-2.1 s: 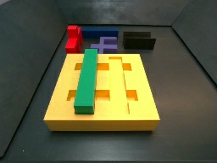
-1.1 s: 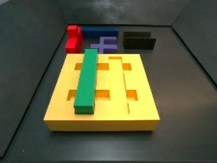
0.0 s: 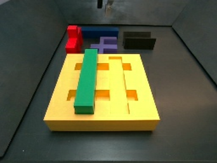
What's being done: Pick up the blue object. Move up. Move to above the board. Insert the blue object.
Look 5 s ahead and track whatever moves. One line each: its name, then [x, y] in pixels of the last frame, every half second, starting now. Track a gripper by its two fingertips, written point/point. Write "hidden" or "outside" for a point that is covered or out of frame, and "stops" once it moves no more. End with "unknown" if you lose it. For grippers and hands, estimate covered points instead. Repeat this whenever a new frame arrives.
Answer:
blue rectangular bar: [96, 33] [96, 33] [96, 33] [96, 33] [96, 33] [96, 32] [96, 32] [95, 31] [95, 25] [89, 9] hidden
robot gripper: [107, 16]/[109, 11] [97, 24]/[98, 18] [98, 30]/[99, 24] [97, 34]/[97, 28] [96, 37]/[97, 31] [96, 36]/[96, 32] [95, 36]/[96, 33] [95, 35]/[96, 32] [95, 29]/[95, 26] outside outside

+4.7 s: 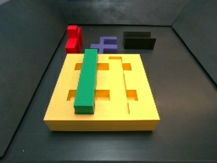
blue rectangular bar: [85, 0] hidden hidden hidden hidden hidden hidden hidden [124, 54] [121, 67] [118, 74]
robot gripper: outside outside outside outside outside outside outside outside [133, 52]/[112, 53] [129, 67]/[110, 67] [126, 73]/[108, 73]

